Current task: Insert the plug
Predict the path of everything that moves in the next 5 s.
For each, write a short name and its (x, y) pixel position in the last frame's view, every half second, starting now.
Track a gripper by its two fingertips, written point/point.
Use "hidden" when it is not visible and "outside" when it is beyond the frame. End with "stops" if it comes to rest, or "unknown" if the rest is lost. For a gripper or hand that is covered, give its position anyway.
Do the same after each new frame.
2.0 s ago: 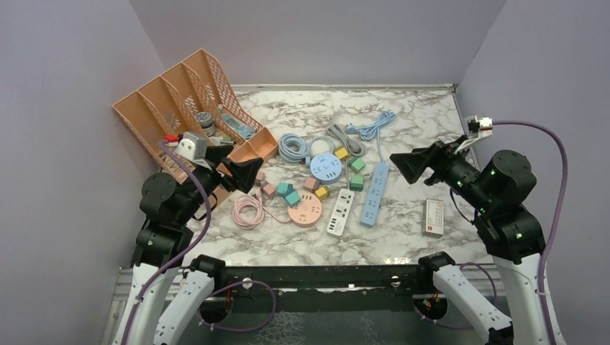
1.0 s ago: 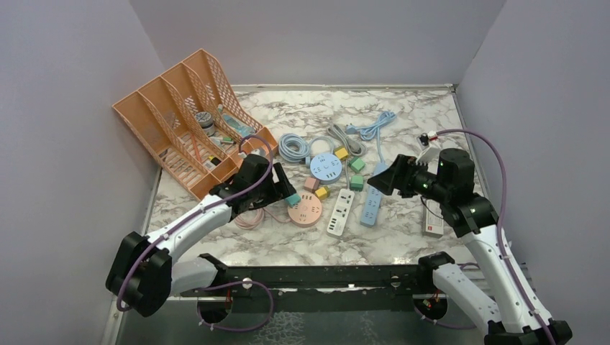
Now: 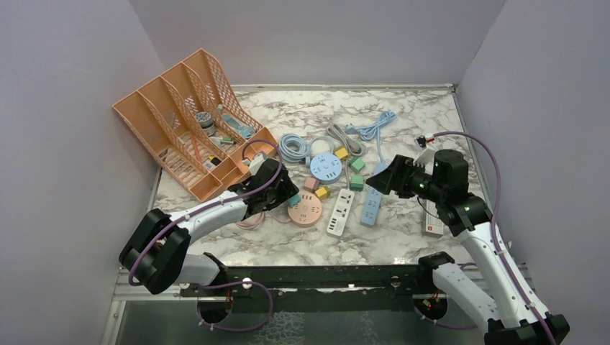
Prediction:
teal plug adapter: (293, 199) (293, 199) (295, 194) (312, 184) (315, 181) (315, 180) (331, 175) (360, 175) (376, 175) (380, 177) (380, 179)
robot's left gripper: (283, 198)/(297, 189) (284, 199)/(297, 191) (287, 191)/(298, 185) (308, 183)/(315, 175) (314, 181)/(318, 170) (314, 181)/(318, 170) (291, 187)/(305, 171) (269, 191)/(294, 189) (273, 177)/(300, 178) (274, 168)/(301, 171) (272, 162)/(299, 166)
robot's right gripper: (368, 179)/(383, 182) (369, 179)/(384, 182) (361, 188)/(373, 187) (336, 193)/(346, 191) (315, 175)/(325, 175) (316, 178)/(319, 179) (324, 183)/(329, 184) (363, 170)/(369, 171) (379, 178)/(385, 180) stops

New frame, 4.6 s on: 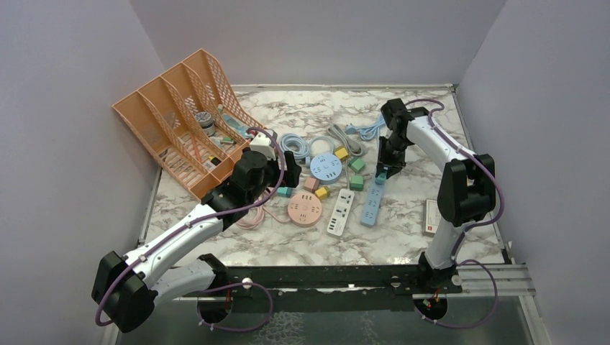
robot's left gripper: (273, 164)/(300, 168) (271, 163)/(298, 167) (268, 163)/(296, 167) (269, 164)/(297, 168) (268, 164)/(296, 168) (267, 165)/(295, 169) (267, 166)/(295, 170) (268, 155)/(297, 159) (293, 168)/(314, 174) (316, 178)/(330, 186) (322, 186)/(330, 192)
robot's right gripper: (378, 176)/(385, 177) (378, 178)/(385, 179) (378, 176)/(385, 178) (376, 175)/(383, 177) (376, 176)/(383, 178) (375, 178)/(382, 180) (375, 176)/(382, 178) (375, 155)/(392, 160) (351, 162)/(364, 165) (351, 175)/(361, 180) (352, 174)/(362, 180)

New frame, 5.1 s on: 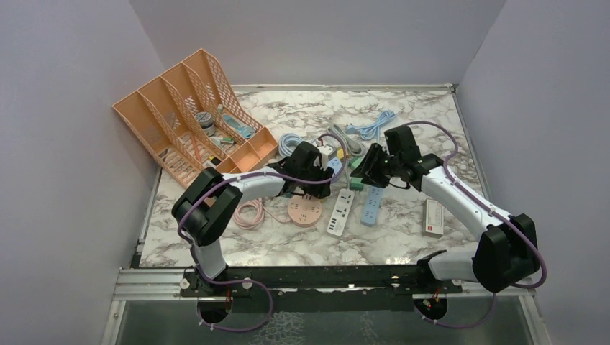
yellow plug adapter: (322, 193) (321, 191) (326, 147) (326, 128) (324, 130) (321, 132) (319, 139) (319, 149) (319, 155) (319, 155) (321, 143)
robot's left gripper: (322, 188)/(330, 193) (322, 186)/(327, 189) (325, 140)/(331, 141) (327, 119)/(330, 117) (326, 117)/(328, 114) (321, 121)/(325, 116) (308, 130)/(314, 127) (311, 141)/(314, 141) (311, 147)/(314, 147) (312, 151)/(314, 151) (313, 139)/(315, 139)
robot's right gripper: (352, 174)/(362, 180) (352, 175)/(361, 181) (344, 152)/(351, 155) (341, 127)/(341, 127) (331, 125)/(330, 128) (325, 130)/(324, 132) (323, 146)/(323, 144) (324, 159)/(325, 158) (324, 158)/(324, 156) (323, 159)/(324, 157) (324, 151)/(327, 151)

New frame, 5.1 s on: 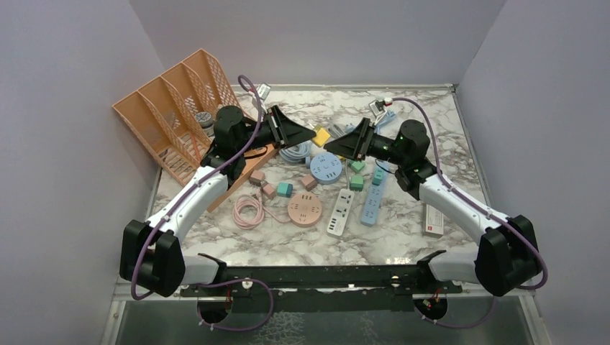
yellow plug adapter: (321, 137) (322, 137) (324, 136) (343, 154) (367, 183) (374, 188) stops
robot's left gripper: (313, 134)/(315, 132) (315, 127)/(316, 124) (311, 135)/(314, 127) (291, 152)/(304, 145) (273, 153)/(291, 150) stops
robot's right gripper: (325, 145)/(327, 148) (321, 127)/(321, 132) (319, 130)/(319, 134) (338, 151)/(343, 154) (366, 183)/(373, 185) (372, 188)/(380, 190) stops

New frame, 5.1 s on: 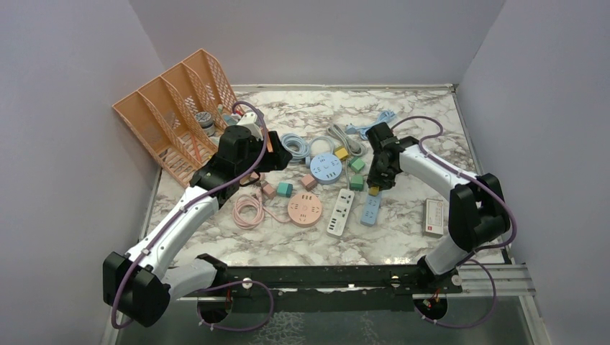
green plug adapter: (357, 165) (357, 165) (357, 165) (357, 164) (356, 164) hidden (327, 142) (327, 138) (327, 140) (327, 138) (326, 132)
robot's left gripper: (272, 155)/(291, 155) (273, 154)/(293, 153) (274, 152)/(295, 151) (276, 151)/(297, 149) (276, 148)/(298, 147) (286, 141)/(307, 140) (308, 146)/(324, 140) (319, 144)/(326, 140) (322, 145)/(326, 142) (320, 135)/(323, 132) (322, 129)/(324, 126)
robot's right gripper: (372, 189)/(379, 191) (368, 173)/(385, 178) (353, 154)/(372, 153) (349, 168)/(366, 163) (353, 167)/(362, 164) (342, 150)/(351, 146) (321, 148)/(328, 142) (320, 148)/(327, 142) (318, 152)/(326, 145) (327, 142)/(338, 143) (330, 128)/(332, 135)

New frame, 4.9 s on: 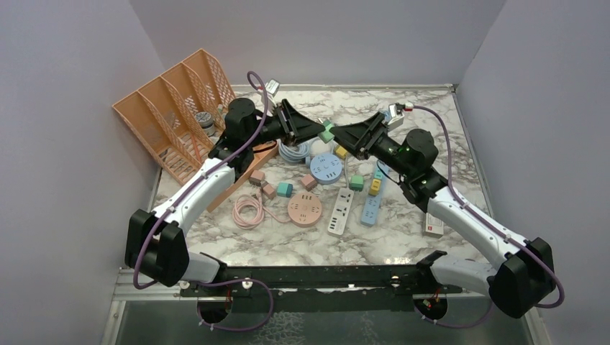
green plug adapter: (326, 133) (326, 130) (329, 144) (350, 181) (369, 204) stops
robot's left gripper: (322, 130)/(324, 127) (322, 126)/(323, 122) (312, 139)/(319, 130) (282, 152)/(299, 148) (274, 153)/(292, 152) stops
robot's right gripper: (331, 129)/(335, 137) (326, 125)/(326, 128) (330, 140)/(332, 144) (350, 177)/(355, 180) (369, 202)/(376, 204) (372, 197)/(379, 198) stops

